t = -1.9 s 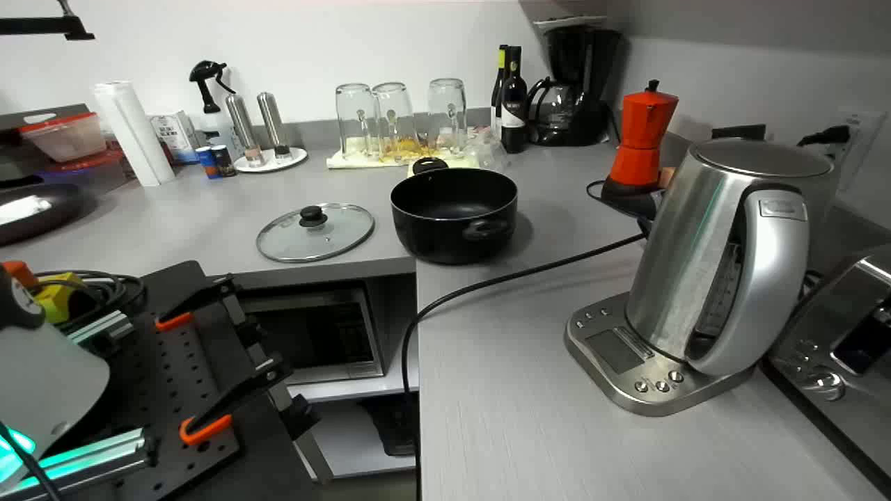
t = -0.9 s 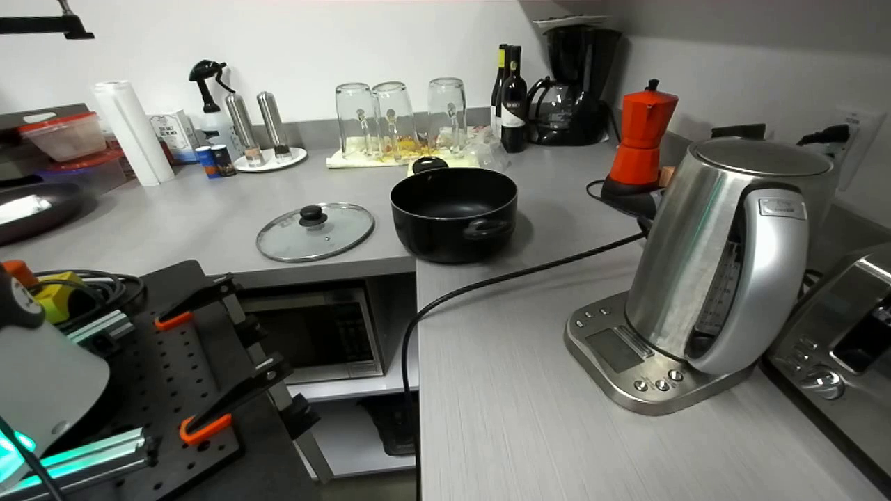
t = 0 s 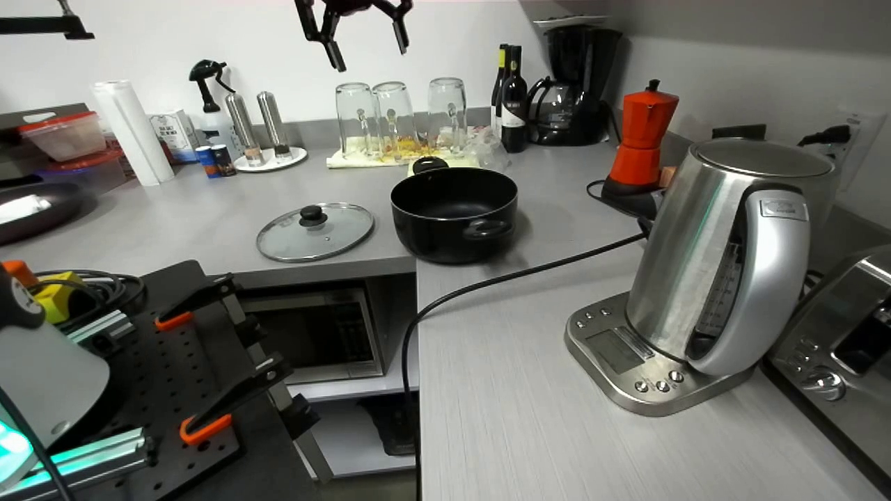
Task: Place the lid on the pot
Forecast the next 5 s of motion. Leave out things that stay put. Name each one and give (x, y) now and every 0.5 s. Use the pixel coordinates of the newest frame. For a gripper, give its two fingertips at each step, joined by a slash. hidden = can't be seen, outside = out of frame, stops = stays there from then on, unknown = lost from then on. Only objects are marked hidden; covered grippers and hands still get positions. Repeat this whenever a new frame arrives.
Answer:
gripper: (404, 55)/(348, 73) (373, 107)/(324, 118) (362, 145)/(318, 154) (359, 171)/(320, 181) (350, 202)/(315, 214) (344, 202)/(312, 216) (339, 199)/(308, 213) (335, 201)/(304, 215) (330, 209)/(307, 219) (327, 211)/(310, 218) (319, 206)/(302, 214)

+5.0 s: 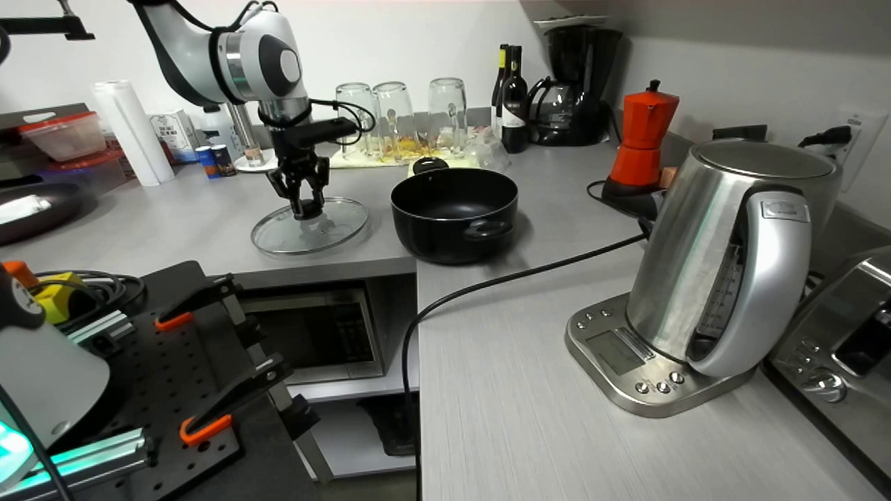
glass lid with black knob: (309, 224) (321, 196) (333, 168) (368, 146) (413, 138) (444, 147) (455, 166) (455, 177) (456, 182) stops
gripper: (319, 206)/(302, 214) (310, 177)/(293, 186) (329, 146)/(311, 156) (373, 121)/(352, 130) (422, 112)/(398, 119) (456, 126)/(431, 132) (465, 149)/(441, 153) (464, 160)/(440, 164) (466, 165)/(442, 168) stops

